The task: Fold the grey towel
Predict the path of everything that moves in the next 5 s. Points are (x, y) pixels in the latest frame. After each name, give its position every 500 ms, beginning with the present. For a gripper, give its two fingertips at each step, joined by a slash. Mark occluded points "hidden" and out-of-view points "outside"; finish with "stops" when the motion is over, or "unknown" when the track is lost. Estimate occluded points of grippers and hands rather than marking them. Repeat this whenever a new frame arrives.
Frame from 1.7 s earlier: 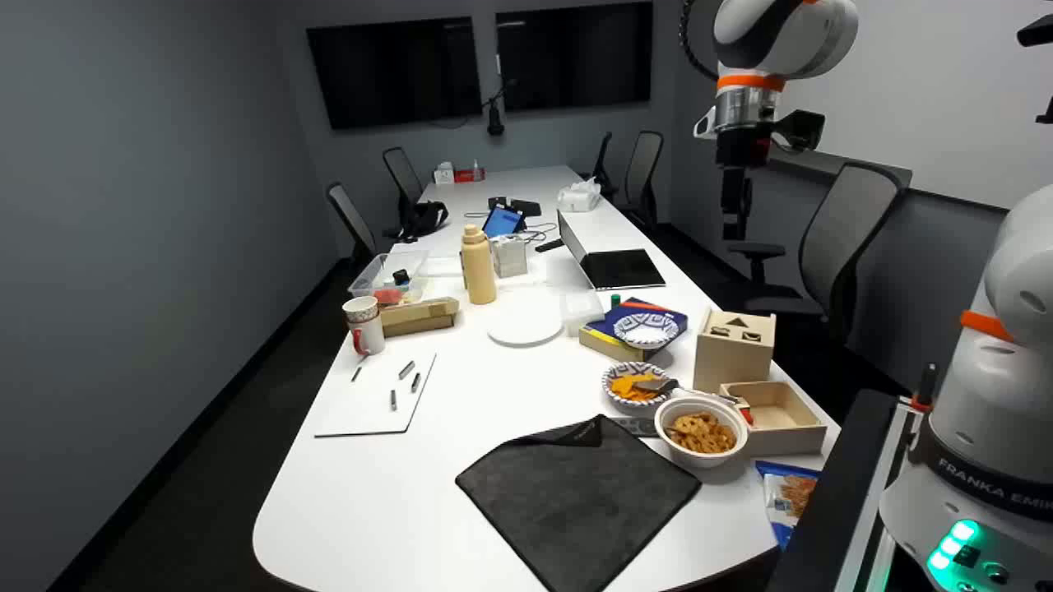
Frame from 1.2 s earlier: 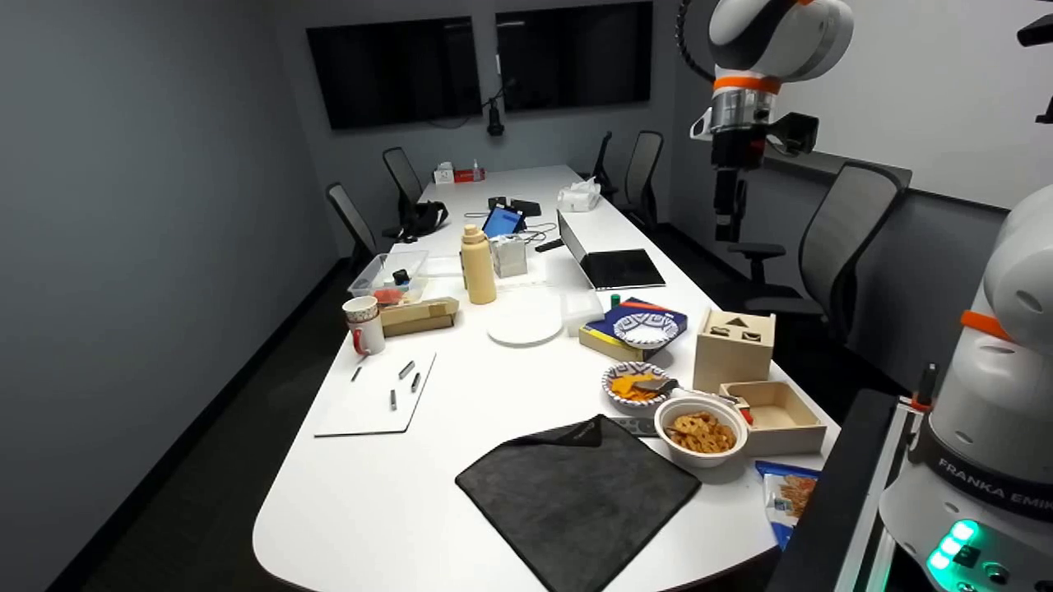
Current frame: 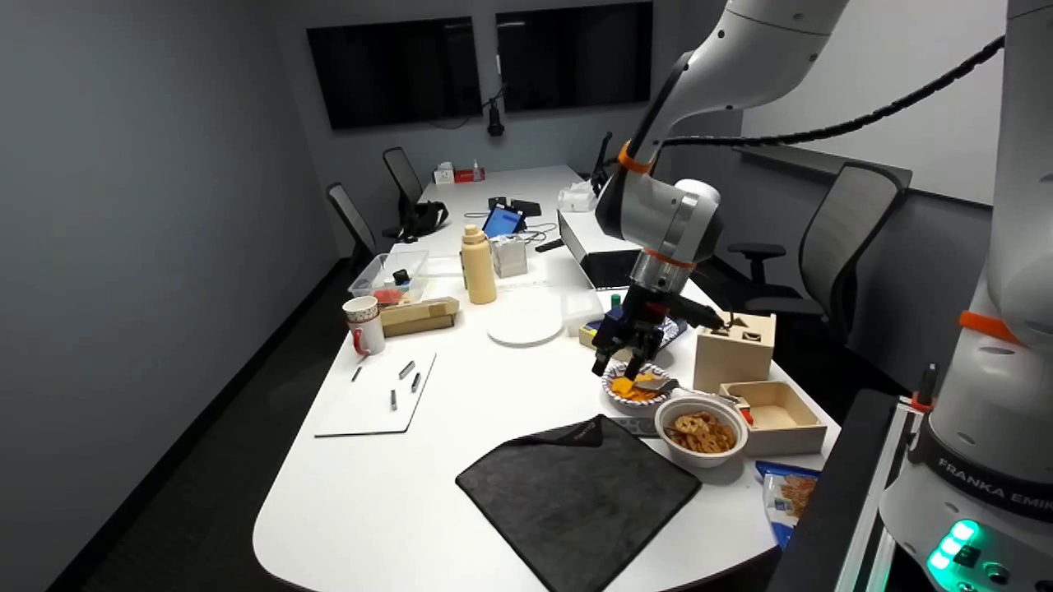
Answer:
gripper: (627, 379)/(598, 376) (613, 409)/(582, 402) (612, 411)/(580, 405) (619, 419)/(582, 415) (609, 430)/(571, 426) (603, 435)/(565, 429) (601, 437)/(564, 432) (591, 438)/(575, 436) (586, 438)/(584, 438) (583, 434)/(582, 434) (571, 398)/(570, 398)

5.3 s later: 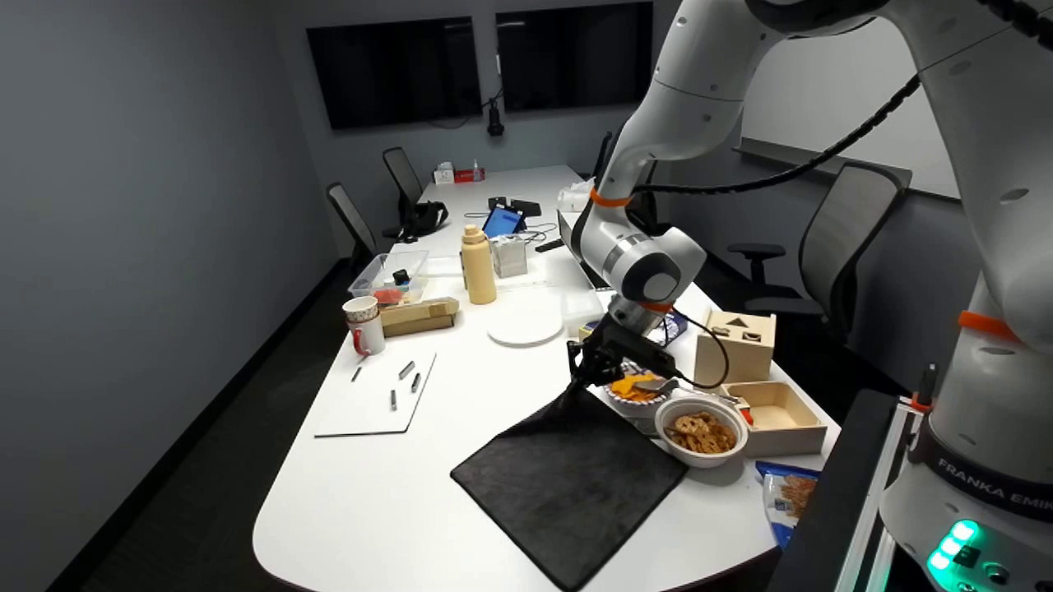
dark grey towel: (569, 482) (574, 493) (574, 510) (573, 510) (573, 515) (575, 525) stops
gripper: (570, 394)/(569, 393) (574, 436)/(573, 436) (579, 491)/(578, 490) (579, 506)/(578, 506) (588, 536)/(587, 536) (594, 563)/(593, 563) (625, 576)/(597, 573) (646, 563)/(589, 563) (603, 528)/(548, 543) (546, 472)/(499, 493) (521, 470)/(475, 492)

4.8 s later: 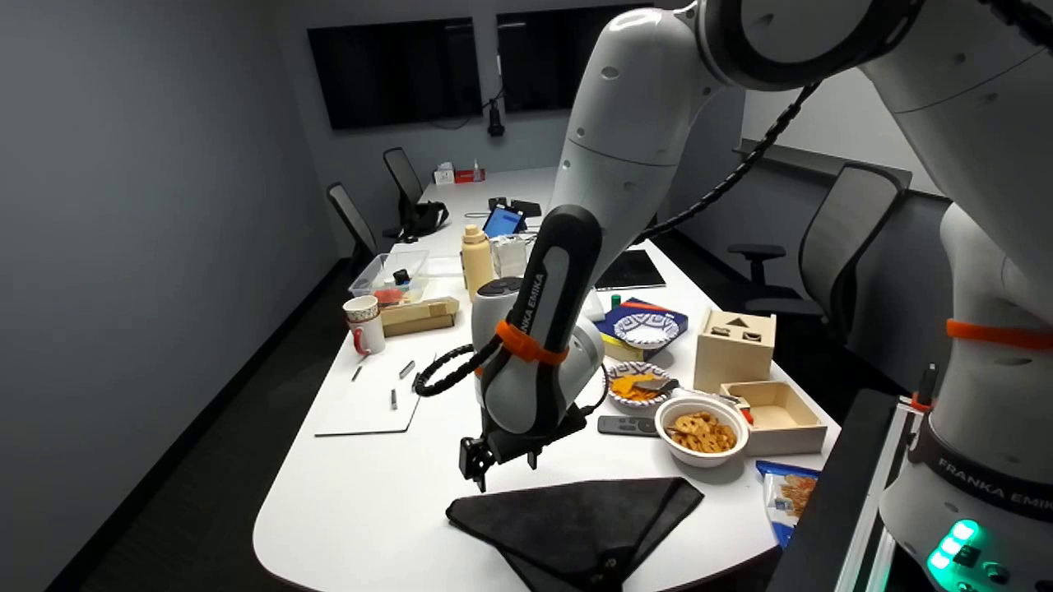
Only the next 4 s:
dark grey towel: (577, 526) (577, 526) (577, 526) (564, 526) (550, 526) (562, 526) (574, 526) (591, 525) (610, 526)
gripper: (529, 466)/(483, 487) (510, 475)/(465, 498) (496, 493)/(450, 518) (476, 504)/(452, 517) (459, 508)/(457, 509) (470, 506)/(467, 507) (499, 489)/(497, 489) (544, 473)/(541, 473) (574, 457)/(571, 457)

